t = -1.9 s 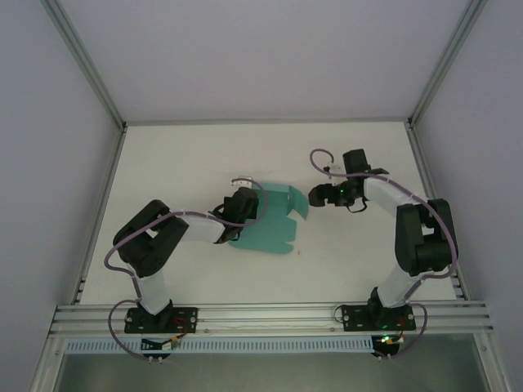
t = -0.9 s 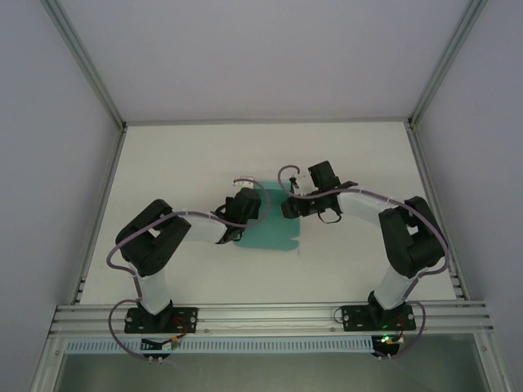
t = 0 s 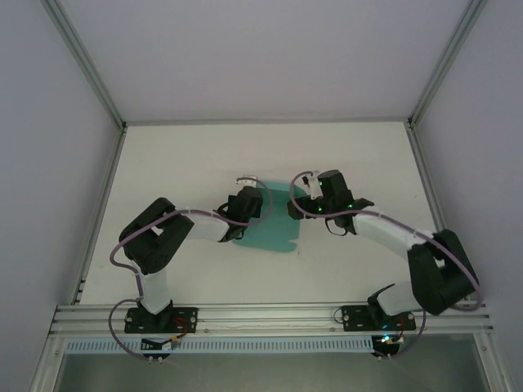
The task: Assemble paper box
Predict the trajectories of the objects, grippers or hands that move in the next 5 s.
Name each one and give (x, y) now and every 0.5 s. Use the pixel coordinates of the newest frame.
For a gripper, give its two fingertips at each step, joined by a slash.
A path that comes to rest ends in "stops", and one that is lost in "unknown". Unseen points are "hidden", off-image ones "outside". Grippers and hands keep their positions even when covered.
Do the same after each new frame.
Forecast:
teal paper box: (268, 216) (269, 216) (267, 216) (266, 216) (269, 212) (272, 206) (274, 205) (277, 208) (281, 208) stops
robot's right gripper: (290, 204)/(309, 198) (327, 190)/(348, 195) (299, 203)/(314, 203) (286, 206)/(300, 203) (286, 200)/(295, 198) (291, 190)/(295, 189) (293, 187)/(299, 187) (295, 185)/(298, 184) (304, 187)/(305, 187) (304, 187)/(306, 187) (296, 190)/(313, 190)

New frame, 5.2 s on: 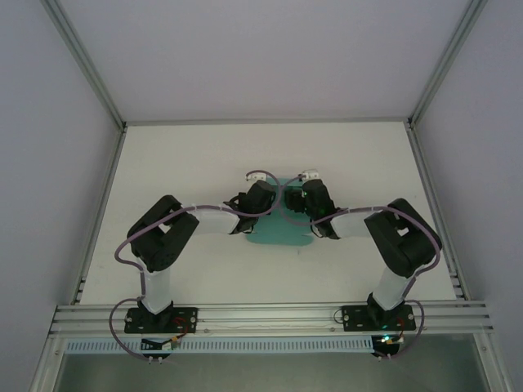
robot's right gripper: (291, 190)/(308, 188) (291, 195)/(310, 191) (298, 187)/(326, 180) (334, 193)/(359, 202) (307, 198)/(326, 201) (296, 199)/(313, 198) (295, 204)/(311, 202) (323, 193)/(345, 198) (311, 195)/(328, 198) (294, 197)/(309, 196) (300, 188)/(302, 187)

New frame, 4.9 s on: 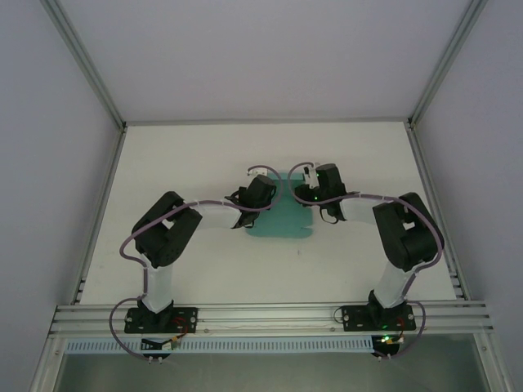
teal paper box: (279, 205) (282, 204) (284, 204) (284, 204) (286, 204) (291, 205) (292, 206) (289, 206) stops
robot's right gripper: (297, 189)/(302, 189) (303, 183)/(304, 183) (305, 185)/(308, 185) (306, 187)/(308, 187) (309, 188)/(310, 188) (315, 188)/(317, 188) (314, 187)/(315, 187) (308, 186)/(313, 186) (304, 188)/(316, 188) (304, 185)/(314, 184) (309, 189)/(316, 189)

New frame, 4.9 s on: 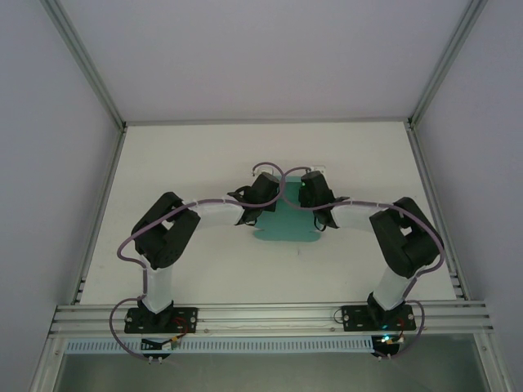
teal paper box: (287, 209) (293, 207) (295, 207) (298, 210) (290, 209) (287, 210) stops
robot's left gripper: (266, 191)/(267, 191) (267, 191)/(269, 191) (271, 192)/(272, 192) (275, 194)/(276, 194) (267, 192)/(268, 192) (264, 191)/(265, 191) (265, 191)/(266, 191) (264, 190)/(266, 190) (260, 195)/(268, 196) stops
robot's right gripper: (308, 188)/(316, 188) (313, 188)/(315, 188) (318, 190)/(320, 190) (323, 193)/(324, 194) (310, 189)/(325, 191) (291, 188)/(312, 185) (306, 192)/(324, 192) stops

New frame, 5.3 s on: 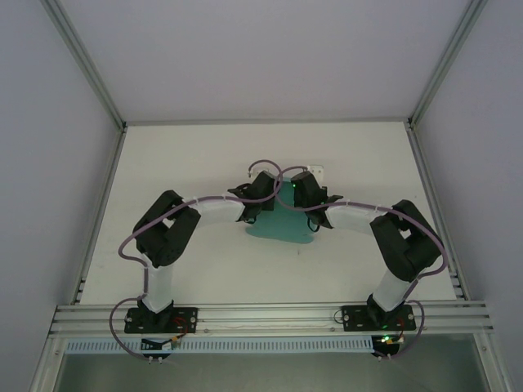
robot's left gripper: (259, 190)/(265, 191) (259, 188)/(259, 188) (260, 189)/(260, 190) (253, 186)/(264, 186) (257, 184)/(265, 184) (260, 182)/(262, 182) (253, 182)/(262, 182) (255, 183)/(263, 183) (258, 184)/(259, 184) (256, 184)/(257, 184) (249, 185)/(264, 187)

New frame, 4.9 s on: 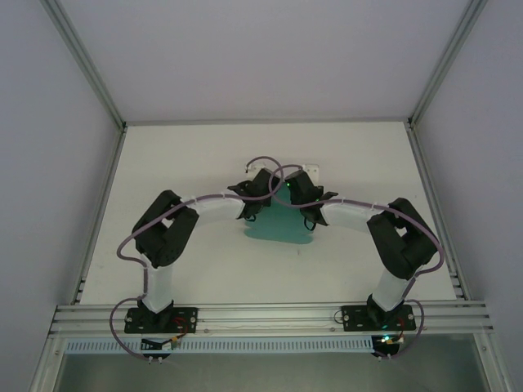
teal paper box: (280, 210) (284, 210) (287, 209) (291, 205) (295, 202) (286, 209) (286, 210) (284, 208) (280, 203) (264, 196) (263, 205)
robot's left gripper: (249, 185)/(262, 186) (250, 180)/(272, 181) (220, 175)/(249, 172) (172, 193)/(201, 182) (170, 197)/(198, 184) (169, 204)/(197, 191) (183, 196)/(211, 187) (210, 187)/(236, 182) (211, 187)/(237, 183) (219, 177)/(240, 182) (238, 182)/(246, 188)
robot's right gripper: (306, 188)/(308, 188) (309, 188)/(310, 188) (304, 180)/(306, 180) (284, 184)/(285, 182) (265, 198)/(264, 197) (267, 210)/(246, 191) (272, 156)/(296, 131) (306, 198)/(331, 192) (309, 207)/(310, 207) (292, 187)/(292, 187) (291, 189)/(291, 189)

